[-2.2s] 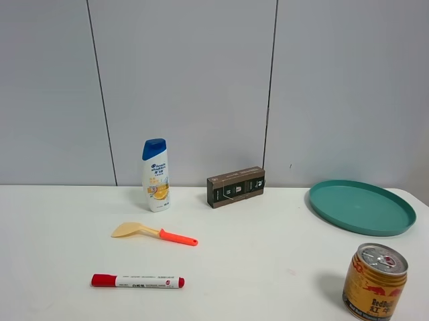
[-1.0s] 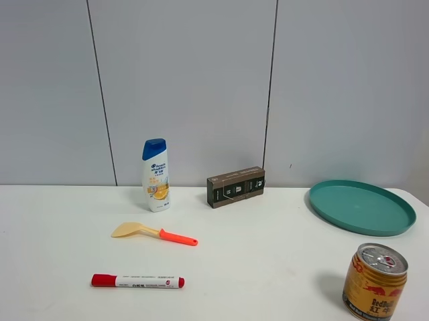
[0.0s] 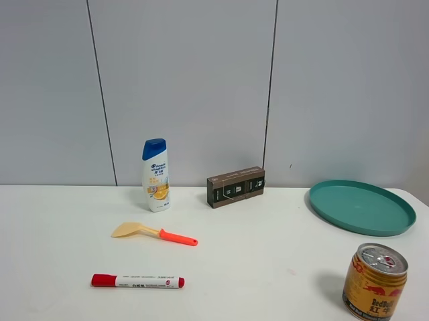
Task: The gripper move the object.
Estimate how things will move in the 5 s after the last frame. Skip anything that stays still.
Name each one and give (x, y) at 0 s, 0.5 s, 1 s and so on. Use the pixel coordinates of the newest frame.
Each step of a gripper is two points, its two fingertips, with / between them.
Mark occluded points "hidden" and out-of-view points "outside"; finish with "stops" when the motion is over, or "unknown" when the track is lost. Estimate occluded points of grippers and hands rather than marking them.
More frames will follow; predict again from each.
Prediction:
black robot gripper: outside outside outside outside outside outside outside outside (381, 206)/(374, 200) (376, 227)/(374, 217) (364, 251)/(377, 233)

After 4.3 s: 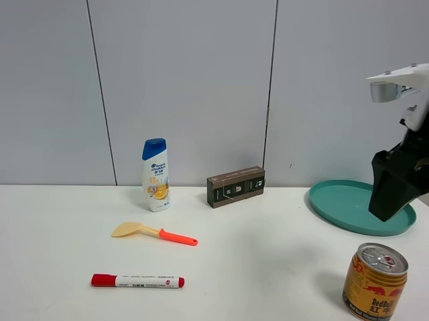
gold Red Bull can: (375, 283) (375, 283) (375, 283) (375, 283) (375, 283) (375, 283) (375, 283) (376, 282) (374, 241) (320, 155) (258, 167)
black robot gripper: (380, 219)/(373, 212) (368, 243)/(376, 227) (356, 267)/(380, 242) (352, 286)/(384, 256) (356, 299)/(389, 267) (361, 298)/(386, 269) (369, 298)/(380, 271) (373, 296)/(378, 270) (368, 249)/(381, 230) (311, 160)/(338, 144) (249, 175)/(276, 159)

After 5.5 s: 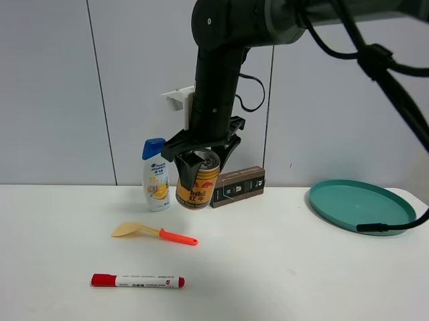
gold Red Bull can: (198, 179) (207, 200) (211, 218) (222, 214) stops
black robot gripper: (188, 190)/(217, 173) (198, 212)/(223, 194) (202, 231)/(227, 210) (213, 225)/(238, 207) (211, 224)/(237, 206) (210, 219)/(236, 201) (208, 215)/(235, 197) (197, 178)/(228, 160) (192, 122)/(237, 99) (215, 47)/(269, 24) outside

